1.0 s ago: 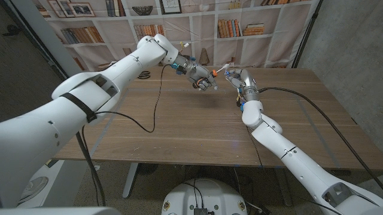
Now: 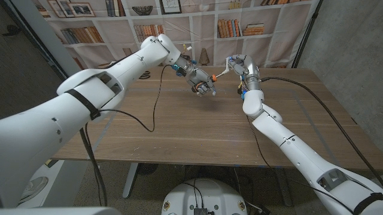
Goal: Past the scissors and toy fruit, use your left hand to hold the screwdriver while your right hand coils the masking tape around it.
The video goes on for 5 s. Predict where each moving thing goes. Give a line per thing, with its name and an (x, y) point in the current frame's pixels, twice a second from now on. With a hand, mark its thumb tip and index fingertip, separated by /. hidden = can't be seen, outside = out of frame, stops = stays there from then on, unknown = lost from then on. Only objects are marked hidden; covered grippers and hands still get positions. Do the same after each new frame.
black and orange screwdriver: (208, 82) (208, 82) (207, 83) (205, 85) (204, 84) (203, 85) (200, 87) (197, 89) (193, 92) (190, 94) (192, 100)
masking tape roll: (239, 68) (242, 65) (246, 63) (251, 64) (255, 69) (255, 73) (251, 81) (245, 87) (239, 93) (236, 96) (235, 100)
left robot hand: (211, 81)/(214, 94) (211, 81)/(214, 95) (211, 81)/(214, 96) (208, 84)/(211, 98) (208, 83)/(210, 98) (207, 83)/(209, 98) (204, 86)/(203, 99) (200, 88)/(197, 101) (196, 91)/(189, 103) (193, 93)/(185, 100) (192, 96)/(182, 99)
right robot hand: (232, 65)/(228, 59) (233, 60)/(228, 52) (236, 57)/(231, 49) (243, 57)/(238, 49) (247, 61)/(242, 52) (248, 65)/(243, 57) (243, 74)/(239, 69) (237, 83)/(233, 78) (231, 90)/(226, 87) (229, 95)/(224, 91) (228, 99)/(223, 96)

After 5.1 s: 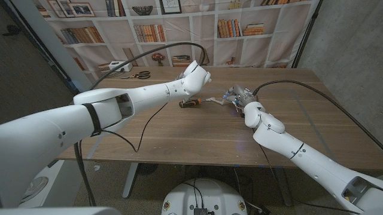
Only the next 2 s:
left robot hand: (192, 96)/(181, 99) (188, 84)/(174, 77) (193, 84)/(180, 70) (199, 82)/(189, 63) (206, 75)/(200, 59)
right robot hand: (227, 100)/(223, 97) (225, 103)/(221, 102) (224, 99)/(218, 96) (224, 93)/(216, 87) (225, 82)/(216, 72)

